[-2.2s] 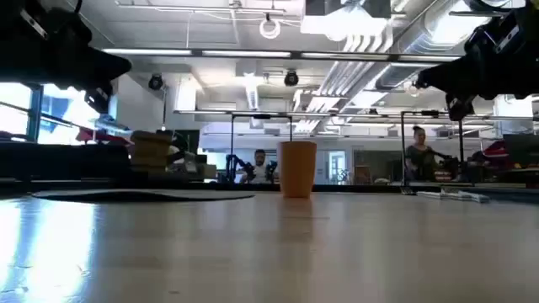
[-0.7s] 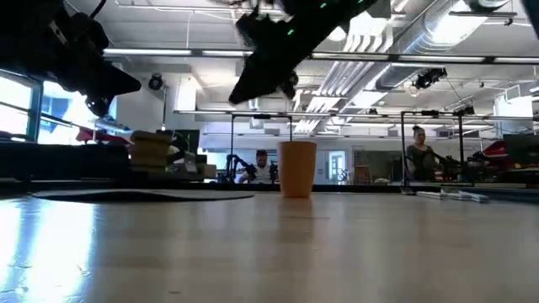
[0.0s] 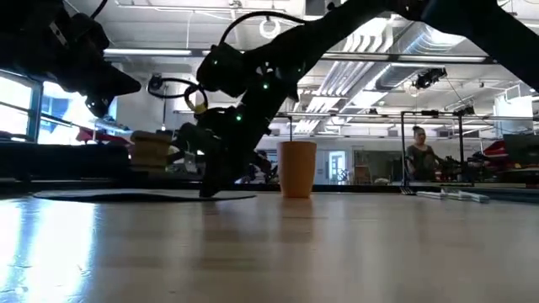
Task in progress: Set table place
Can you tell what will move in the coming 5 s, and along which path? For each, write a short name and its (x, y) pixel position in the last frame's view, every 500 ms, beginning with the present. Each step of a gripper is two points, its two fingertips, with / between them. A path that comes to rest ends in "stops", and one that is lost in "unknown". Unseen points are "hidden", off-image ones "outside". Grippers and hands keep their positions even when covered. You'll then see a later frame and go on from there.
round grey woven placemat: (145, 196) (174, 203) (243, 213) stops
orange cup: (297, 169) (304, 169) (310, 169) (310, 169) (310, 169) (321, 163) (339, 152) (387, 168) (380, 163) (376, 170) (376, 170)
left gripper: (141, 88)/(138, 84) (140, 93)/(137, 89) (140, 92)/(137, 88) (138, 104)/(136, 100) (138, 113)/(135, 110) (139, 114)/(137, 111) (141, 114)/(138, 111) (140, 113)/(137, 109) (141, 119)/(138, 115) (144, 114)/(141, 110) (157, 96)/(153, 93)
right gripper: (203, 198)/(209, 197) (278, 206)/(284, 205) (360, 171)/(366, 169) (326, 88)/(331, 88) (323, 125)/(323, 122) (332, 147)/(329, 143) (344, 147)/(343, 142) (390, 160)/(388, 155) (380, 146)/(378, 142) (381, 146)/(377, 143) (360, 93)/(354, 72)

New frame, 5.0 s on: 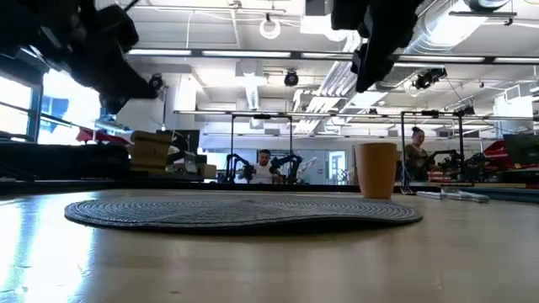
round grey woven placemat: (243, 213) (243, 213) (253, 215) (259, 215) stops
tan cloth napkin: hidden hidden hidden hidden hidden hidden hidden (423, 138) (380, 145) (336, 154) (336, 154)
left gripper: (157, 96)/(153, 93) (120, 183)/(129, 175) (128, 158)/(137, 150) (121, 131)/(141, 118) (103, 115)/(141, 92) (104, 114)/(143, 90) outside outside (257, 23)/(262, 15) (298, 74)/(307, 60) (314, 76)/(317, 67)
right gripper: (360, 93)/(354, 72) (382, 193)/(374, 184) (426, 134)/(399, 108) (452, 99)/(414, 62) outside outside outside outside outside (303, 17)/(307, 20) (300, 20)/(304, 23)

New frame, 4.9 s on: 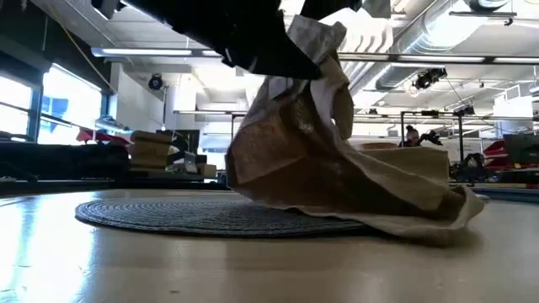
tan cloth napkin: (336, 154) (334, 152) (329, 153) (325, 154) (321, 153) (318, 150) (323, 151) (322, 149) (321, 147) (319, 144) (315, 142)
left gripper: (318, 78)/(320, 72) (295, 67)/(305, 51) (296, 72)/(305, 57) (297, 76)/(306, 64) (291, 81)/(299, 71) (257, 86)/(261, 79) (258, 127)/(262, 122) (265, 103)/(269, 98) (272, 79)/(275, 74) (268, 65)/(272, 59) (257, 56)/(262, 50)
right gripper: (300, 19)/(304, 22) (299, 23)/(303, 25) (300, 28)/(304, 30) (301, 34)/(305, 35) (303, 38)/(308, 40) (313, 40)/(318, 41) stops

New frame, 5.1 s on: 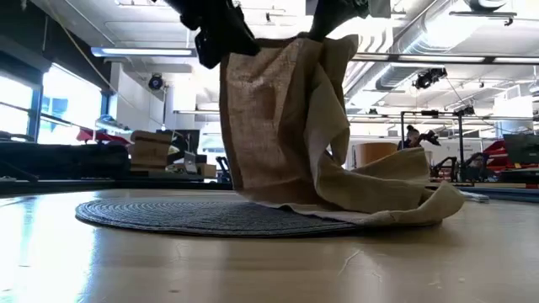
tan cloth napkin: (314, 141) (313, 143) (313, 144) (303, 139) (292, 133) (291, 139) (291, 139) (296, 134) (300, 129) (299, 100) (280, 71)
left gripper: (255, 55)/(260, 49) (254, 58)/(258, 52) (245, 84)/(250, 79) (220, 60)/(225, 55) (191, 23)/(196, 18) (184, 24)/(188, 19) (184, 24)/(189, 19) outside outside outside outside
right gripper: (310, 39)/(315, 40) (312, 45)/(318, 47) (312, 49)/(318, 51) (318, 53)/(320, 51) (327, 59)/(323, 52) (404, 134)/(398, 129) (368, 159)/(362, 152) (362, 137)/(358, 131) (356, 115)/(353, 110) (352, 102)/(350, 97) outside

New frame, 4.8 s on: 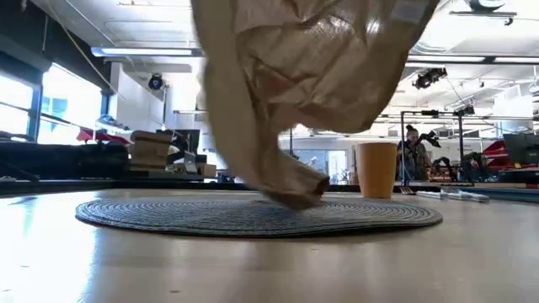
tan cloth napkin: (295, 63) (257, 82) (213, 93) (168, 103) (153, 105) (151, 104) (151, 103) (159, 99) (205, 90) (237, 80) (263, 61)
right gripper: outside outside outside (330, 72)/(327, 62) (274, 119)/(265, 106) (228, 142)/(220, 133) (220, 132)/(218, 126) (263, 88)/(260, 84) (327, 30)/(325, 25) outside outside

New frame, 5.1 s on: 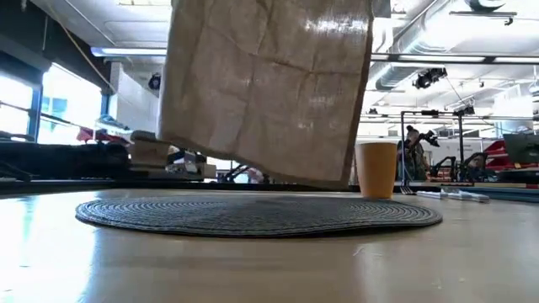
round grey woven placemat: (259, 215) (259, 215) (259, 215) (256, 224) (253, 232) (251, 237) stops
tan cloth napkin: (268, 57) (257, 84) (282, 93) (277, 99) (272, 106) (263, 122) (249, 149) (240, 165) (242, 179) (248, 199) (248, 199)
left gripper: outside outside outside outside outside outside (83, 67)/(88, 62) (90, 111)/(96, 106) (92, 116)/(99, 112) (98, 134)/(110, 129) (115, 160)/(129, 157)
right gripper: outside outside outside outside outside outside (416, 90)/(412, 86) (389, 138)/(385, 134) (386, 145)/(381, 141) (385, 150)/(380, 146) (382, 155)/(374, 151)

